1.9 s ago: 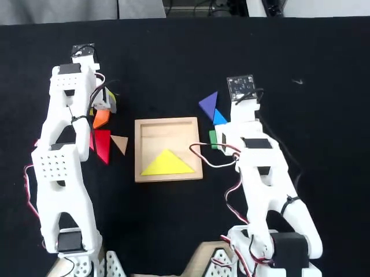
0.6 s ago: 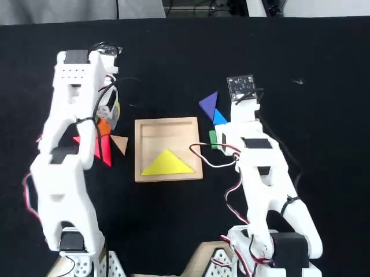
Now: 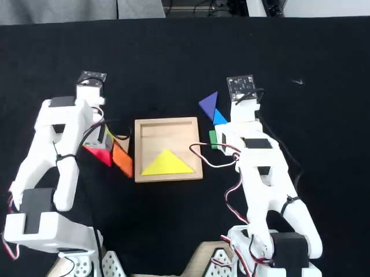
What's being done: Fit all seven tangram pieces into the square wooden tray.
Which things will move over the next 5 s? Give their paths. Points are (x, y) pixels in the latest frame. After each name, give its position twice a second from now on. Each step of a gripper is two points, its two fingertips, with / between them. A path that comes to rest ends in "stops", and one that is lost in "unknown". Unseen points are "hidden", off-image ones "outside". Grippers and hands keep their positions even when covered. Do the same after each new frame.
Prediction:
orange parallelogram: (122, 159) (120, 162) (118, 164) (118, 166) (119, 168) (120, 169) (114, 169) (115, 168) (115, 168) (116, 169) (117, 173)
left gripper: (106, 149)/(113, 144) (105, 148)/(117, 146) (103, 148)/(121, 148) (104, 153)/(123, 152) (106, 163)/(125, 158) (108, 173)/(127, 164) (106, 170)/(124, 161) (113, 166)/(131, 160) (110, 164)/(129, 158) (104, 165)/(122, 158) (108, 170)/(124, 163)

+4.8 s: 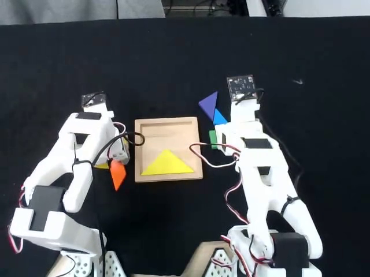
orange parallelogram: (117, 172) (116, 176) (115, 177) (119, 177) (127, 176) (126, 176) (122, 177) (121, 174) (119, 168) (153, 157) (179, 158)
left gripper: (109, 167)/(125, 160) (106, 175)/(123, 168) (106, 178)/(123, 171) (110, 176)/(128, 171) (119, 173)/(136, 169) (117, 174)/(134, 170) (113, 175)/(129, 171) (112, 172)/(129, 169) (110, 167)/(127, 163) (145, 155)/(161, 152) (172, 157)/(187, 155)
right gripper: (240, 155)/(249, 154) (240, 155)/(249, 154) (240, 155)/(249, 154) (240, 155)/(249, 154) (240, 155)/(249, 154) (240, 155)/(249, 154) (240, 155)/(249, 154) (241, 155)/(249, 154) (242, 155)/(250, 154) (256, 155)/(264, 155) (261, 156)/(269, 156)

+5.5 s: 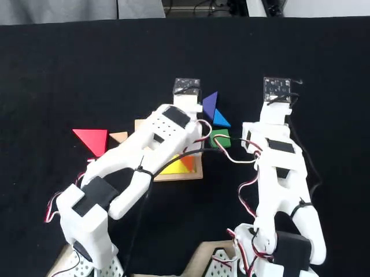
orange parallelogram: (187, 155) (188, 154) (188, 153) (188, 153) (188, 153) (188, 153) (188, 153) (188, 153) (188, 153) (194, 153) (198, 154)
small tan triangle: (121, 138) (121, 138) hidden hidden (121, 138) (121, 138) (121, 138) (121, 138) (122, 146) (130, 154) (139, 157)
square wooden tray: (168, 149) (168, 149) (168, 149) (168, 149) (168, 149) (168, 149) (168, 149) (168, 149) (168, 149) (174, 149) (177, 148)
large yellow triangle: (167, 165) (167, 165) (167, 165) (167, 165) (167, 165) (167, 165) (167, 165) (167, 165) (168, 165) (173, 164) (176, 163)
left gripper: (180, 154)/(195, 152) (180, 152)/(196, 148) (162, 146)/(185, 140) (120, 146)/(146, 139) (78, 151)/(102, 143) (70, 152)/(88, 144) (69, 147)/(81, 140) (98, 130)/(109, 129) (106, 143)/(116, 142) (97, 152)/(105, 151) (79, 152)/(86, 151)
right gripper: (261, 156)/(269, 156) (261, 156)/(269, 156) (261, 156)/(269, 156) (259, 155)/(267, 156) (256, 155)/(264, 155) (251, 155)/(259, 155) (243, 156)/(251, 155) (245, 155)/(253, 154) (246, 155)/(254, 154) (242, 156)/(250, 155) (235, 158)/(243, 156)

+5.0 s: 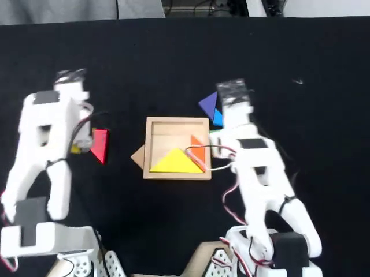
small tan triangle: (139, 157) (139, 157) (139, 157) (139, 157) (138, 159) (129, 162) (129, 162) (129, 162) (128, 163) hidden hidden
left gripper: (79, 152)/(86, 151) (53, 188)/(61, 184) (38, 192)/(46, 188) stops
right gripper: (235, 158)/(243, 156) (162, 161)/(169, 156) (132, 156)/(143, 152) (126, 154)/(145, 149) (125, 158)/(144, 150) (120, 162)/(139, 151) (124, 159)/(142, 149) (124, 161)/(142, 151) (122, 161)/(142, 151) (115, 167)/(134, 157) (116, 168)/(134, 158)

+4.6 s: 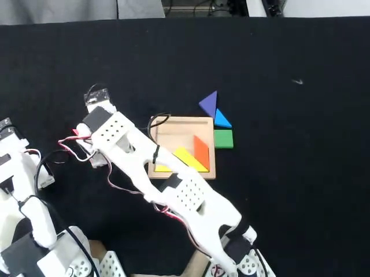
right gripper: (113, 168)/(132, 158) (116, 168)/(134, 158) (117, 164)/(135, 156) (118, 163)/(137, 154) (121, 162)/(139, 152) (121, 166)/(139, 156) (117, 172)/(135, 162) (113, 177)/(131, 166) (110, 179)/(128, 169) (110, 179)/(128, 168) (112, 177)/(130, 167)

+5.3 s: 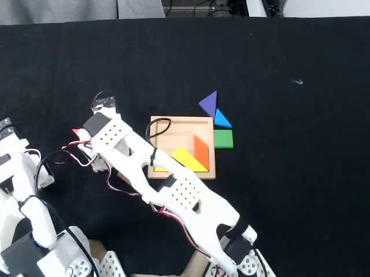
small tan triangle: (126, 175) (129, 175) hidden hidden hidden hidden hidden hidden hidden (128, 168) (136, 150)
right gripper: (116, 174)/(134, 165) (117, 176)/(135, 167) (116, 181)/(131, 171) (114, 186)/(129, 176) (113, 190)/(126, 180) (112, 191)/(125, 182) (112, 191)/(124, 181) (111, 191)/(123, 181) (112, 187)/(124, 178) (120, 174)/(131, 165) (129, 155)/(141, 147)

